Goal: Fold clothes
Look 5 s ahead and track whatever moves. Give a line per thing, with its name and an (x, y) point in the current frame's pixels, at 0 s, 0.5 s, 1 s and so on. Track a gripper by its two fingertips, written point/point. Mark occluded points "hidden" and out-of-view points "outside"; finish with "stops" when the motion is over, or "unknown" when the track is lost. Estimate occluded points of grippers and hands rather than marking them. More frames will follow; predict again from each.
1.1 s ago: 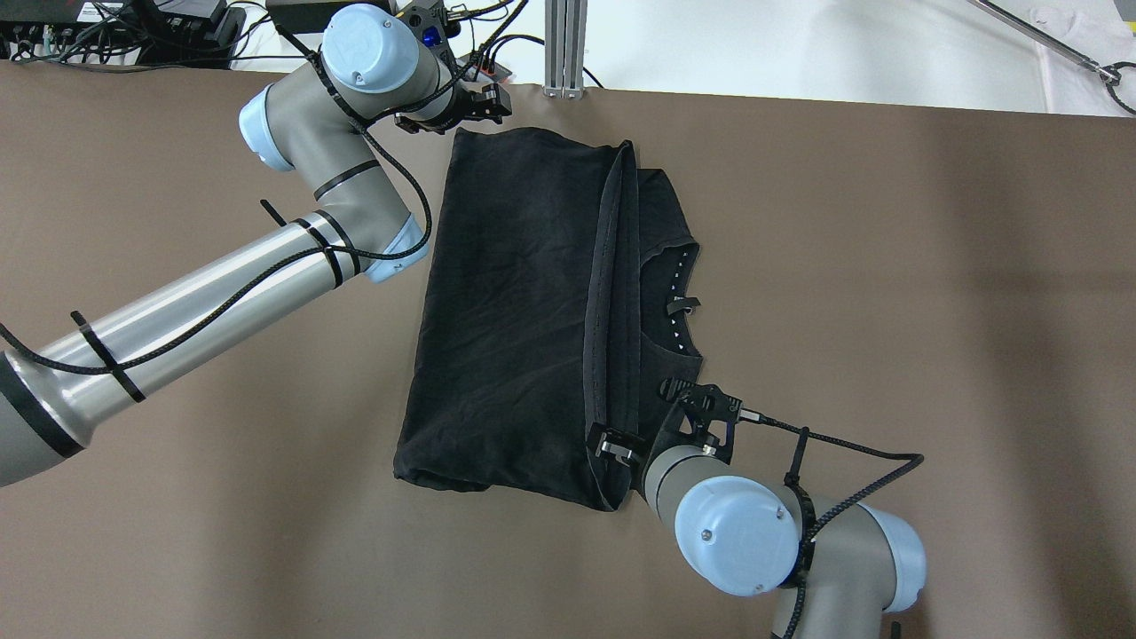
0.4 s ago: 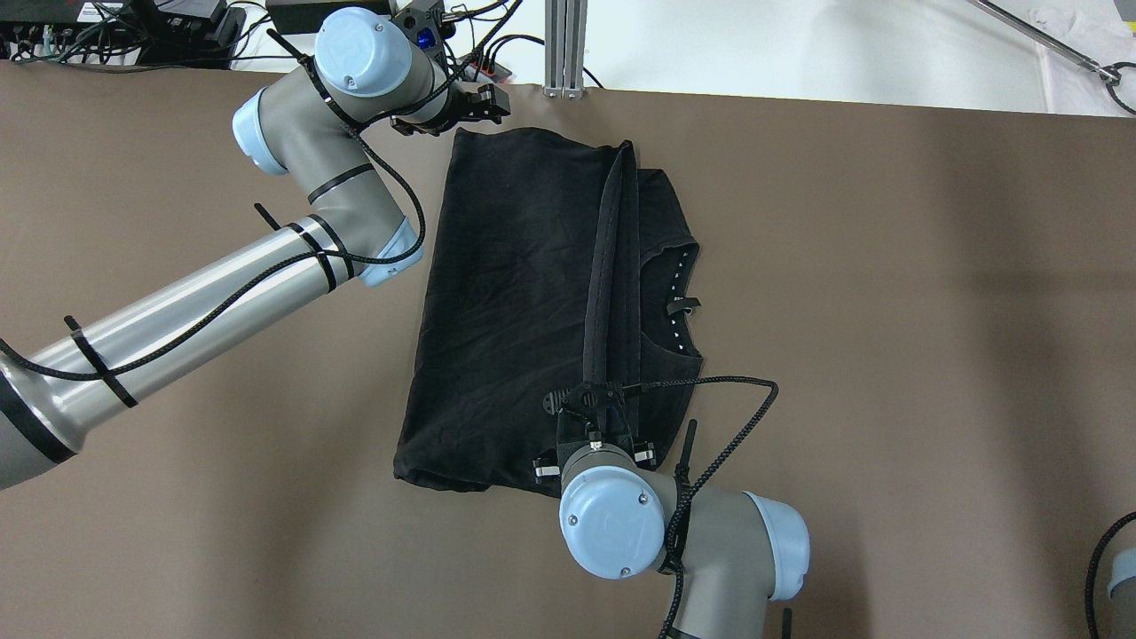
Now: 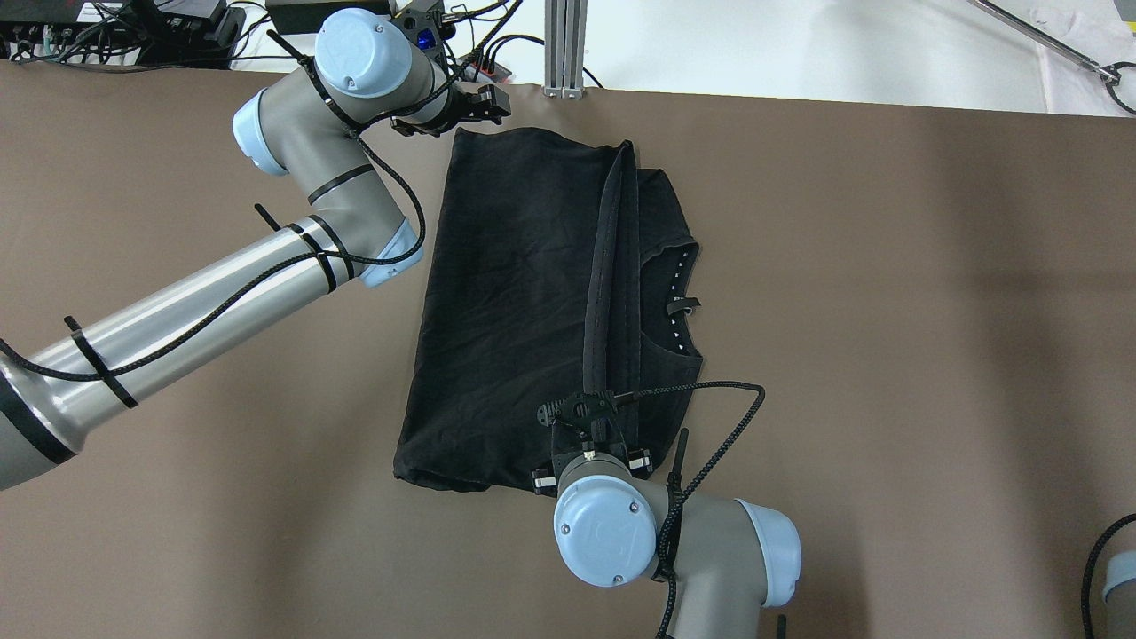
black T-shirt: (543, 318) (543, 318) (544, 320) (561, 348) (575, 373) stops
robot's left gripper: (441, 130)/(497, 119) (444, 135)/(500, 123) (445, 139)/(501, 128) (447, 139)/(503, 127) (447, 139)/(503, 127) (452, 135)/(508, 121) (452, 136)/(508, 121) (452, 135)/(509, 121) (452, 137)/(508, 122) (452, 139)/(509, 123) (418, 254)/(471, 231)
robot's right gripper: (573, 462)/(601, 456) (587, 467)/(598, 465) (633, 473)/(633, 473) (675, 536)/(676, 536) (665, 517)/(715, 508) (641, 495)/(708, 510) (650, 524)/(702, 558) (651, 530)/(693, 560) (652, 525)/(682, 546) (660, 534)/(663, 536) (645, 535)/(648, 537)

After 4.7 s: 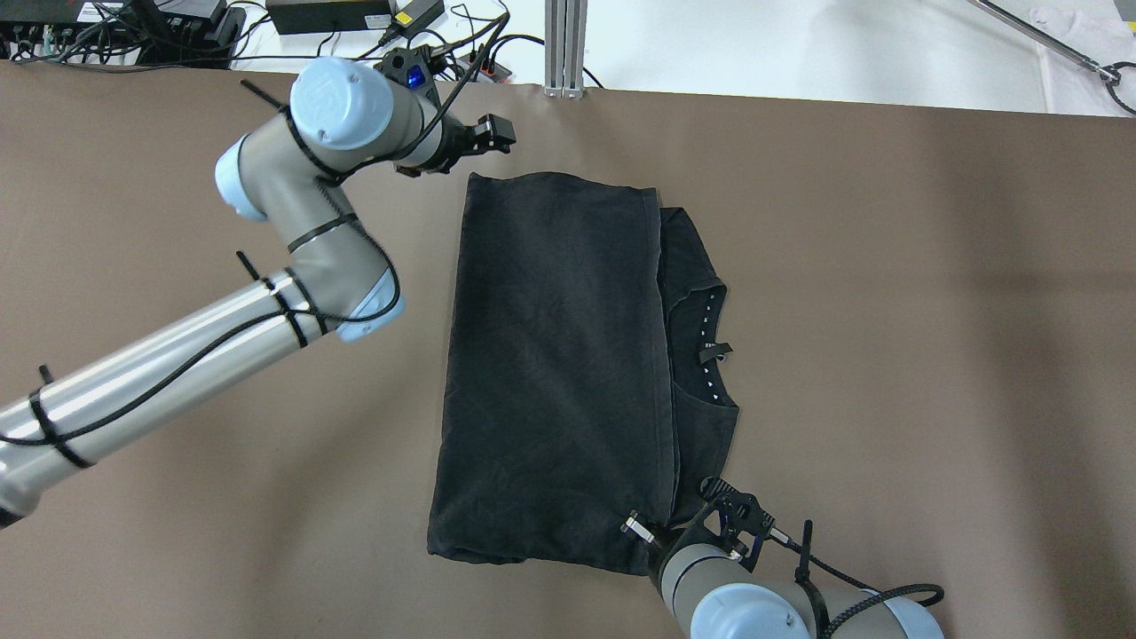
black T-shirt: (573, 376) (568, 378) (570, 382) (570, 382) (570, 382) (571, 378) (576, 348) (580, 299) (582, 276) stops
robot's left gripper: (450, 166)/(505, 148) (392, 326)/(444, 301) (400, 492)/(448, 470) (416, 545)/(454, 529) (425, 547)/(450, 535) (432, 539)/(434, 539) (464, 440)/(467, 438) (494, 278)/(496, 277) (482, 199)/(483, 198) (460, 185)/(481, 173) (434, 172)/(485, 147)
robot's right gripper: (653, 533)/(656, 535) (644, 540)/(647, 542) (648, 546)/(651, 548) (645, 546)/(648, 548) (645, 546)/(648, 548) (647, 543)/(650, 546) (653, 465)/(656, 467) (647, 311)/(650, 314) (652, 222)/(657, 225) (639, 183)/(685, 207) (654, 185)/(709, 200)

